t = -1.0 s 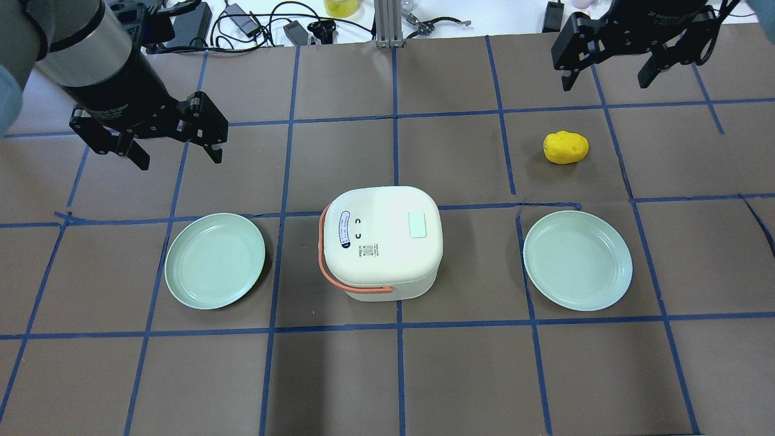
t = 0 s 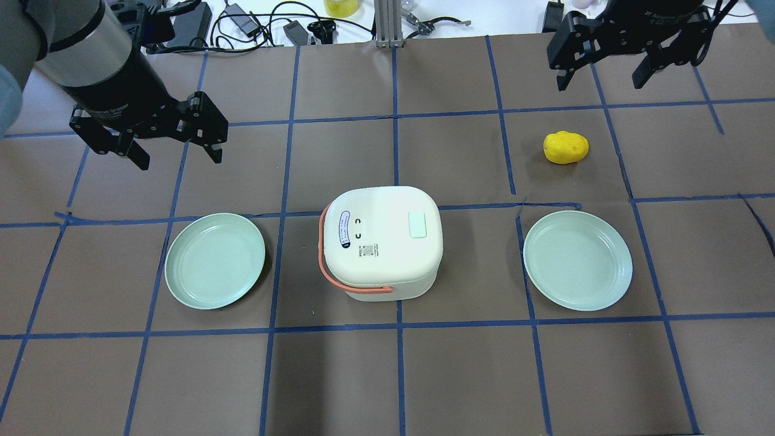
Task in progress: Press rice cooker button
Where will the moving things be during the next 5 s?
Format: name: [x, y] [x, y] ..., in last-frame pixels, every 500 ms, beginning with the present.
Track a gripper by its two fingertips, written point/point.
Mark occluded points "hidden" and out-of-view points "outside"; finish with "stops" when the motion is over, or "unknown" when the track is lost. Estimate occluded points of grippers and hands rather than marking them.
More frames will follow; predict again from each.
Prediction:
robot's right gripper: [563, 84]/[633, 82] [562, 84]/[632, 82] [558, 85]/[627, 84] [539, 102]/[557, 102] [476, 154]/[476, 154] [440, 196]/[440, 196] [421, 225]/[421, 225] [419, 226]/[419, 226] [420, 223]/[421, 223] [419, 220]/[419, 220] [410, 188]/[438, 185]

